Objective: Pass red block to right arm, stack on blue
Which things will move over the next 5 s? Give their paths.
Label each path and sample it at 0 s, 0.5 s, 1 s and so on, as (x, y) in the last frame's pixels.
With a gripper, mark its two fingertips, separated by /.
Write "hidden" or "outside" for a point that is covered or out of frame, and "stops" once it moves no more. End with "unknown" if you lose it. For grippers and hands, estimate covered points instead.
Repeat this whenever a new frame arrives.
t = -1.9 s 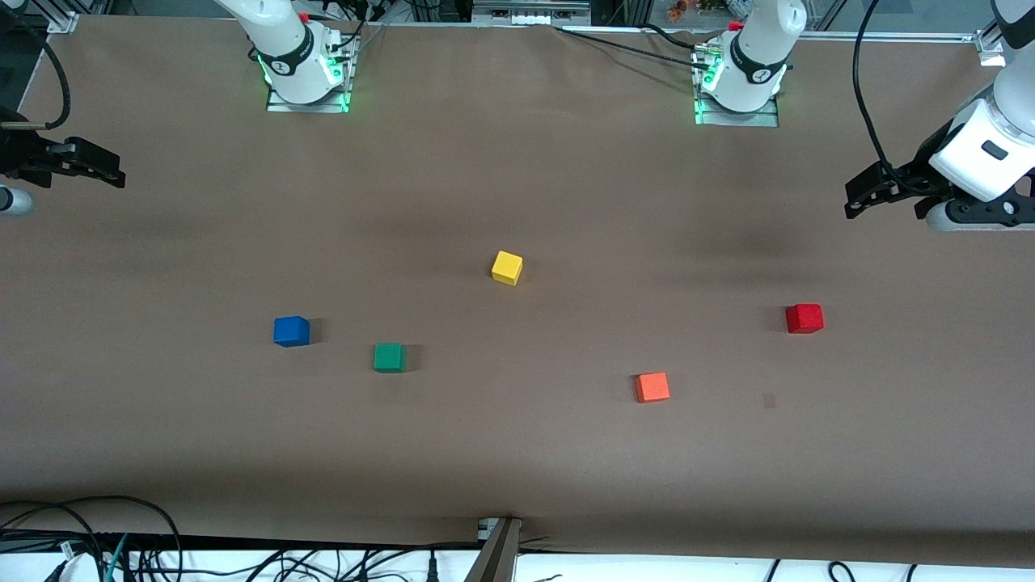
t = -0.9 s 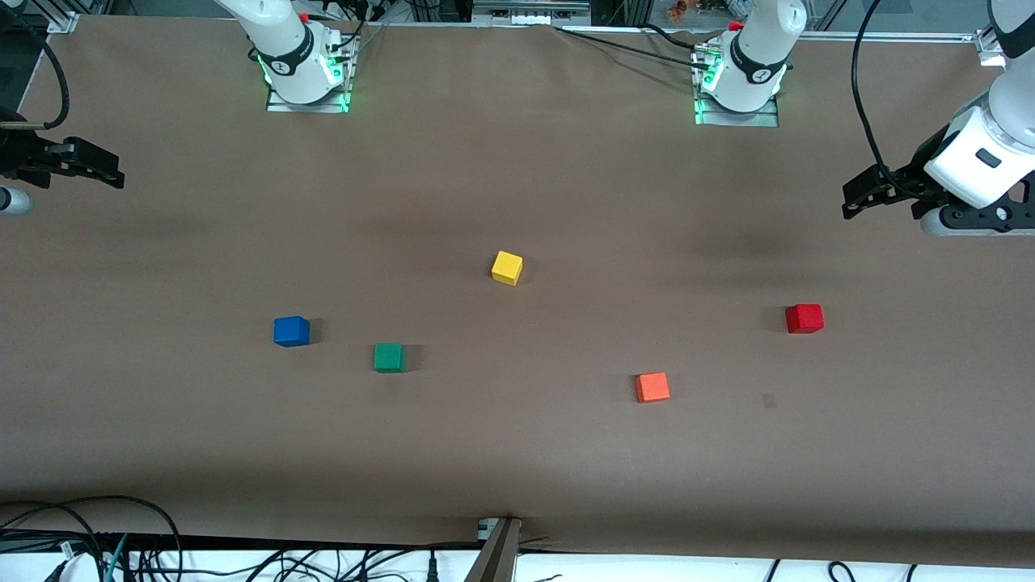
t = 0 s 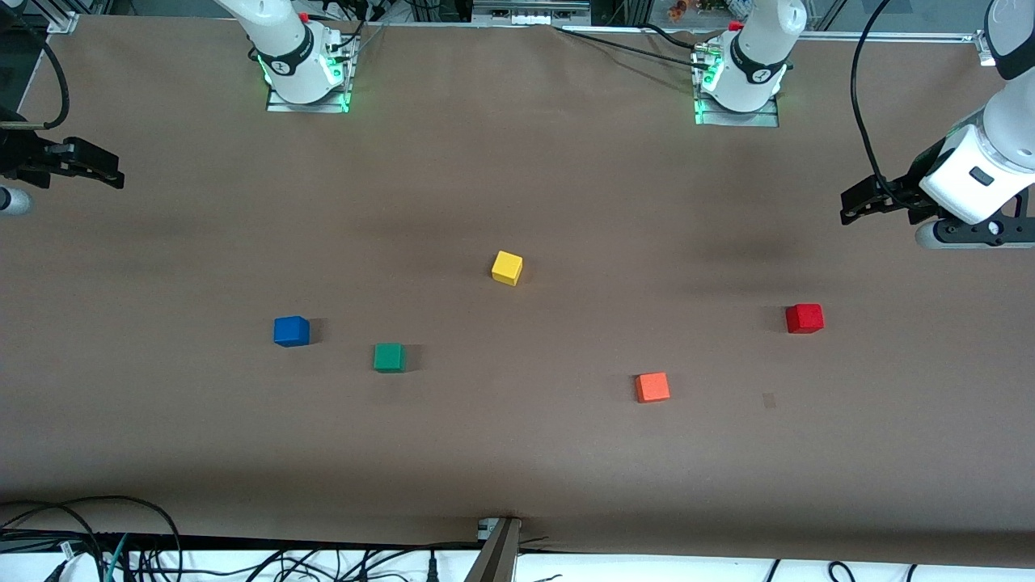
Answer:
red block: (805, 318) (805, 318) (805, 318) (805, 318) (805, 318) (805, 318) (808, 326) (802, 337) (760, 338) (714, 331) (656, 316)
robot's left gripper: (844, 217)/(906, 217) (853, 225)/(913, 226) (839, 289)/(891, 291) (818, 321)/(865, 325) (791, 317)/(833, 322) (782, 315)/(822, 320) (787, 319)/(811, 322) (794, 333)/(820, 343) (743, 331)/(764, 347) (698, 317)/(712, 339) (642, 299)/(651, 327)
robot's right gripper: (52, 182)/(119, 183) (51, 182)/(119, 183) (51, 182)/(118, 183) (52, 186)/(119, 186) (51, 189)/(119, 189) (53, 190)/(120, 189) (82, 206)/(144, 204) (99, 210)/(158, 206) (197, 228)/(239, 219) (313, 244)/(334, 234) (406, 276)/(414, 274)

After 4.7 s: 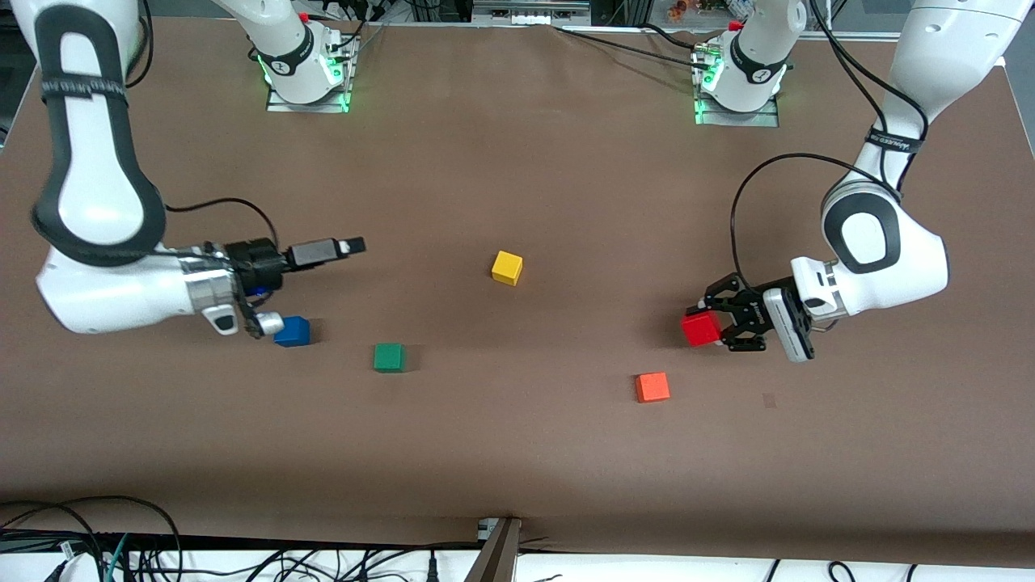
red block: (700, 328) (631, 306) (568, 281) (523, 270) (504, 265) (490, 260) (482, 257) (475, 253) (465, 251) (448, 255) (430, 259)
robot's left gripper: (687, 315)/(699, 339) (616, 284)/(623, 313) (556, 267)/(559, 298) (512, 257)/(515, 288) (493, 254)/(495, 285) (480, 247)/(483, 278) (468, 240)/(472, 272) (463, 239)/(467, 270) (458, 235)/(462, 267) (459, 227)/(464, 270) (472, 231)/(479, 284)
robot's right gripper: (347, 250)/(363, 244) (436, 281)/(443, 283) (488, 282)/(494, 287) (495, 282)/(497, 286) (498, 282)/(499, 285) (503, 278)/(504, 281) (498, 267)/(498, 269) (490, 260)/(489, 263) (489, 253)/(488, 255) (487, 254)/(486, 255) (444, 265)/(450, 264)

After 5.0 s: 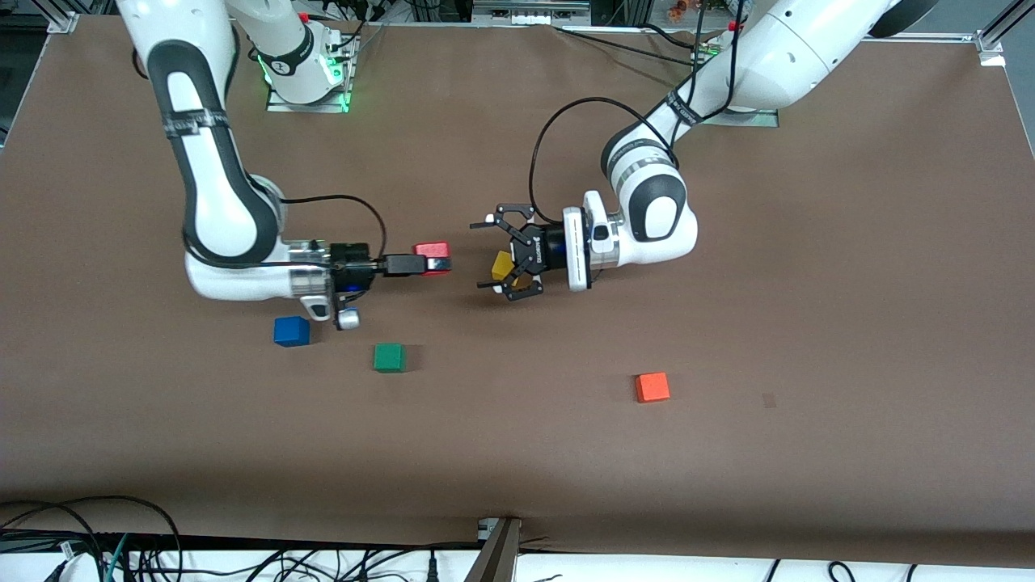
red block: (432, 259) (349, 286) (282, 330) (275, 337) (275, 332) (275, 328) stops
robot's left gripper: (472, 230)/(478, 284) (509, 248)/(514, 302) (598, 253)/(595, 306) (686, 237)/(686, 284) (744, 229)/(768, 270) (796, 203)/(852, 225) (886, 215)/(957, 221) (877, 198)/(946, 202) (871, 198)/(940, 202) (878, 210)/(946, 212) (873, 208)/(941, 210)
robot's right gripper: (446, 265)/(451, 263) (345, 295)/(364, 289) (274, 342)/(301, 335) (267, 350)/(294, 346) (265, 341)/(291, 337) (267, 338)/(293, 334) (269, 336)/(294, 333) (270, 334)/(296, 330) (264, 334)/(299, 329) (257, 337)/(301, 331) (236, 338)/(282, 331)

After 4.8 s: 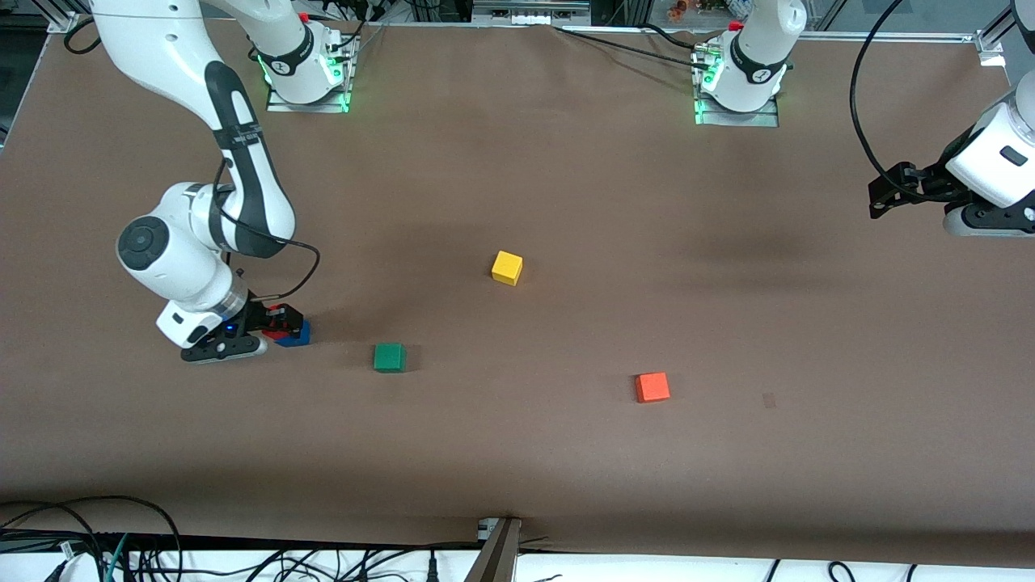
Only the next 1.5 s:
robot's right gripper: (250, 341)/(294, 335) (210, 328)/(258, 321) (155, 285)/(210, 275) (81, 213)/(147, 198)

